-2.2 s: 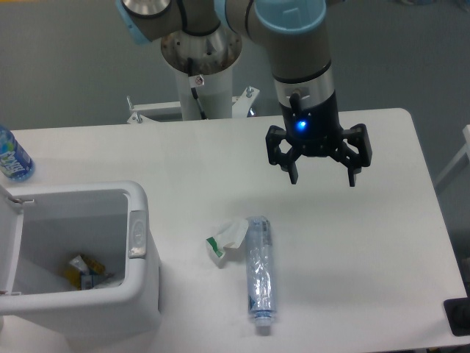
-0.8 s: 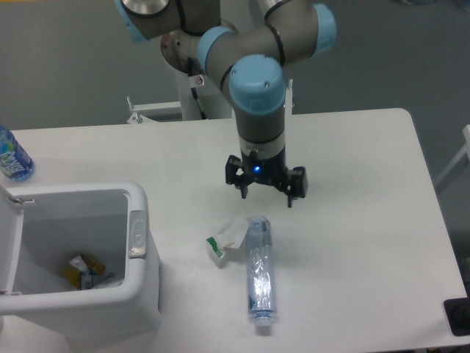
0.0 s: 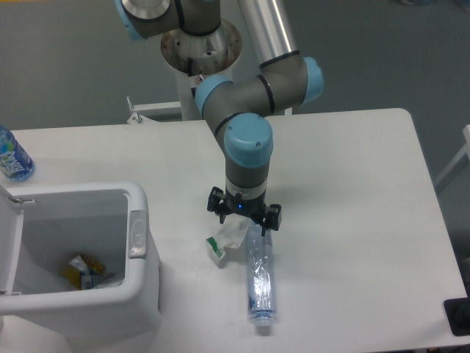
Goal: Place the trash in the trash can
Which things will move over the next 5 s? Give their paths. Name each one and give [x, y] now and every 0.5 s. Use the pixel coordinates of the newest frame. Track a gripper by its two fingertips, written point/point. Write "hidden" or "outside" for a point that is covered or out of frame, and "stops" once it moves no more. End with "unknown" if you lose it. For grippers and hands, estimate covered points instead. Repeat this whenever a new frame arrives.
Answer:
white and green wrapper: [227, 240] [226, 242] [225, 249] [230, 268] [177, 269] [82, 247] [95, 259] [104, 265] stops
gripper: [262, 232]/[224, 221] [245, 232]/[232, 228] [239, 229]/[239, 229] [236, 245]/[236, 245] [232, 235]/[232, 235] [73, 200]/[73, 200] [113, 213]/[48, 195] [199, 225]/[137, 216] [275, 304]/[226, 303] [298, 319]/[253, 320] [287, 326]/[244, 325]

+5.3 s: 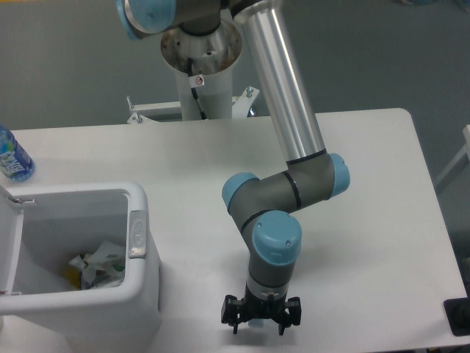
clear plastic bottle: [260, 271] [260, 271] [260, 271] [260, 271] [261, 268] [285, 260] [291, 245] [214, 230] [164, 234] [114, 238] [64, 241]
gripper: [278, 331]/[235, 329] [274, 332]/[237, 329] [269, 331]/[243, 329] [265, 330]/[247, 329] [265, 329]/[249, 327] [294, 323]/[277, 322] [339, 304]/[316, 309] [231, 273]/[202, 274] [95, 272]/[63, 269] [23, 282]/outside [36, 304]/[6, 299]

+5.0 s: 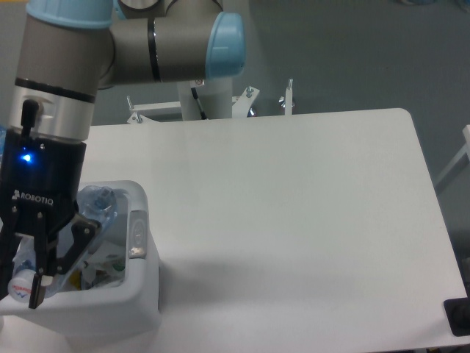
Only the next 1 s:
clear plastic bottle: [64, 241] [68, 246] [71, 251]
gripper: [36, 304]/[6, 299] [68, 306]/outside [148, 283]/[66, 275]

